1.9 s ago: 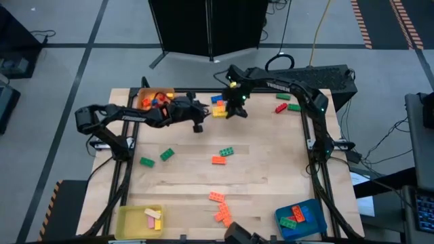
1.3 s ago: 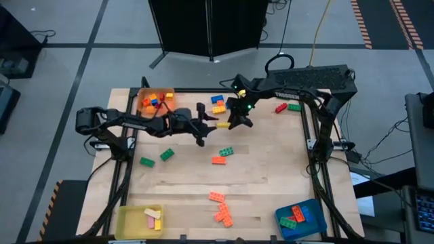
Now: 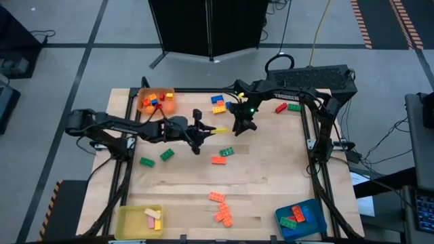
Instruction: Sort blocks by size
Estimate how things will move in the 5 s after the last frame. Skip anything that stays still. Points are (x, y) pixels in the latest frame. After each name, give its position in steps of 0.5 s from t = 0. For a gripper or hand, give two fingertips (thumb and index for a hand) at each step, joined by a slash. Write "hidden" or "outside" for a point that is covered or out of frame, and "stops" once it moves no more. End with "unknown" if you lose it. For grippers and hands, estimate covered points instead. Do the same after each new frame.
long yellow block: (219, 130) (196, 150) (178, 168) (160, 184) (144, 201) hidden hidden hidden (131, 227) stops
robot's left gripper: (216, 130)/(216, 132) (191, 148)/(190, 151) (175, 165)/(175, 167) (159, 181)/(158, 183) (143, 198)/(143, 200) (141, 206)/(141, 208) (139, 207)/(140, 211) (141, 207)/(141, 213) (159, 189)/(156, 197) (176, 150)/(176, 158) (187, 146)/(187, 154)
robot's right gripper: (235, 135)/(233, 132) (233, 138)/(230, 134) (228, 136)/(225, 132) (223, 141)/(220, 136) (224, 144)/(221, 139) (227, 146)/(224, 141) (226, 149)/(224, 144) (226, 149)/(224, 144) (232, 140)/(232, 134) (249, 132)/(250, 125) (263, 110)/(265, 104)

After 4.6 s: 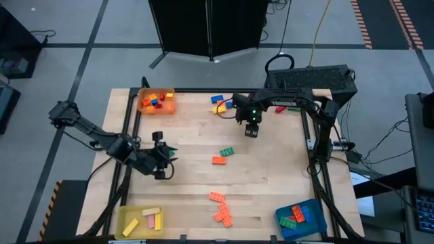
human hand: outside outside (307, 237)/(317, 226) outside (293, 234)/(309, 226) (292, 230)/(308, 221) (292, 228)/(308, 218) (291, 228)/(307, 219) (290, 229)/(306, 218) (290, 229)/(305, 217) (288, 228)/(303, 216)
robot's left gripper: (178, 150)/(178, 158) (189, 143)/(189, 151) (194, 127)/(195, 134) (196, 121)/(197, 128) (196, 116)/(198, 123) stops
robot's right gripper: (252, 130)/(253, 124) (268, 104)/(270, 98) (284, 98)/(286, 91) (280, 97)/(284, 92) (279, 92)/(285, 92) (281, 97)/(284, 97) (281, 94)/(283, 94) (280, 97)/(282, 97) (279, 99)/(280, 99) (278, 92)/(279, 91) (281, 97)/(283, 96)

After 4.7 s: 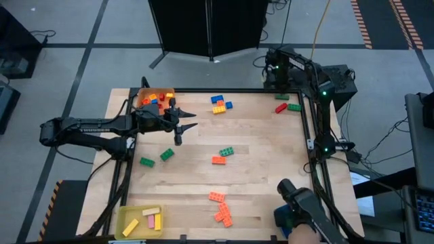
human hand: (290, 229)/(305, 217) (287, 228)/(302, 215) (283, 226)/(299, 214) (280, 224)/(296, 212) (285, 224)/(300, 212) (292, 225)/(306, 211) (298, 227)/(309, 212) (293, 213)/(306, 201) (286, 209)/(298, 198) outside outside
robot's right gripper: (282, 95)/(283, 95) (282, 95)/(282, 95) (279, 96)/(279, 96) (277, 97)/(277, 97) (279, 97)/(279, 97) (282, 92)/(282, 92) (285, 91)/(285, 91) (283, 93)/(283, 93) (279, 92)/(279, 92) (272, 97)/(272, 97) (253, 101)/(253, 101)

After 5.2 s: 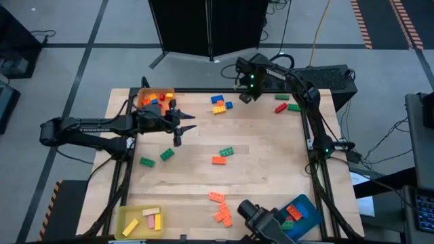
blue plastic bin: (298, 218) (298, 217) (298, 203) (298, 203) (298, 204) (298, 205) (297, 206) (297, 206) (295, 208) stops
human hand: outside outside outside (287, 233)/(303, 221) (293, 229)/(309, 216) (294, 228)/(309, 215) (307, 228)/(320, 215) (305, 219)/(317, 206) (298, 215)/(311, 203) (294, 220)/(308, 209) (298, 230)/(313, 219)
robot's left gripper: (195, 118)/(196, 125) (194, 120)/(195, 128) (194, 120)/(195, 127) (195, 118)/(196, 126) (196, 116)/(197, 124) (196, 114)/(198, 122) (210, 106)/(212, 113) (216, 104)/(217, 110) (213, 96)/(214, 103) stops
robot's right gripper: (255, 101)/(255, 101) (262, 108)/(262, 108) (274, 104)/(274, 104) (279, 97)/(279, 97) (284, 97)/(284, 97) (281, 92)/(281, 92) (290, 87)/(290, 87) (293, 90)/(293, 90) (291, 95)/(291, 95) (281, 103)/(281, 103) (254, 78)/(254, 78)

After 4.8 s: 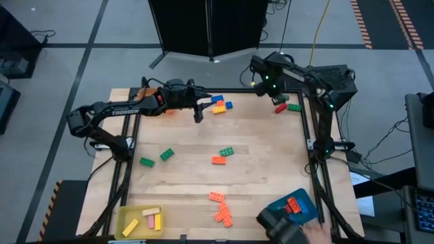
blue plastic bin: (293, 210) (293, 210) (293, 210) (292, 211) (293, 211) (298, 215) (301, 216) stops
human hand: (298, 230)/(313, 219) outside (277, 241)/(292, 233) (253, 239)/(269, 231) (243, 230)/(258, 223) (248, 231)/(262, 225) outside outside (285, 234)/(302, 223) (284, 233)/(300, 222) (285, 231)/(301, 219)
robot's right gripper: (274, 98)/(274, 98) (257, 81)/(257, 81) (273, 97)/(273, 97) (254, 98)/(254, 98) (235, 77)/(235, 77) (244, 88)/(244, 88) (249, 104)/(249, 104) (265, 97)/(265, 97) (277, 95)/(277, 95) stops

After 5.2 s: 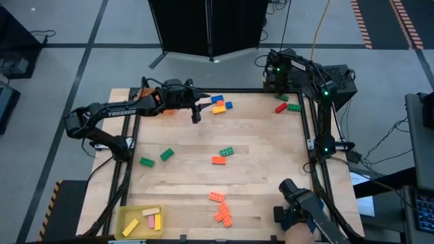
green brick: (282, 97) (270, 97) stops
human hand: (286, 230)/(302, 217) (275, 232)/(291, 219) (279, 234)/(296, 218) (275, 232)/(291, 219) (272, 231)/(288, 218) (268, 230)/(284, 218) (266, 233)/(281, 220) (246, 227)/(262, 217) (256, 228)/(271, 218) (262, 232)/(277, 220) (257, 236)/(273, 225)
robot's right gripper: (280, 96)/(280, 96) (270, 97)/(270, 97) (264, 95)/(264, 95) (267, 94)/(268, 93) (267, 98)/(267, 98) (265, 96)/(265, 96) (261, 98)/(261, 98) (241, 86)/(241, 86) (252, 93)/(252, 93) (264, 97)/(264, 97) (257, 99)/(257, 99)

